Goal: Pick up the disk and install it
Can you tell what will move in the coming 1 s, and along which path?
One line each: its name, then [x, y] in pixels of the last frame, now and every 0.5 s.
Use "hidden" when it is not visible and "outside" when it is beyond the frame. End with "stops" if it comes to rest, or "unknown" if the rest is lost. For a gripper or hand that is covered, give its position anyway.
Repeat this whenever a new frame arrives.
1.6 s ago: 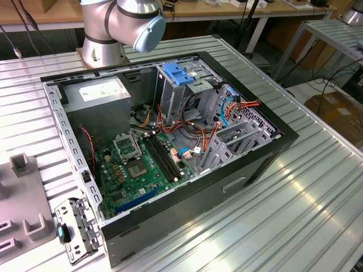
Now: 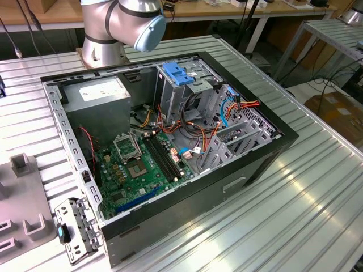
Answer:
hard disk in blue caddy: [2, 88] [3, 84] [5, 80]

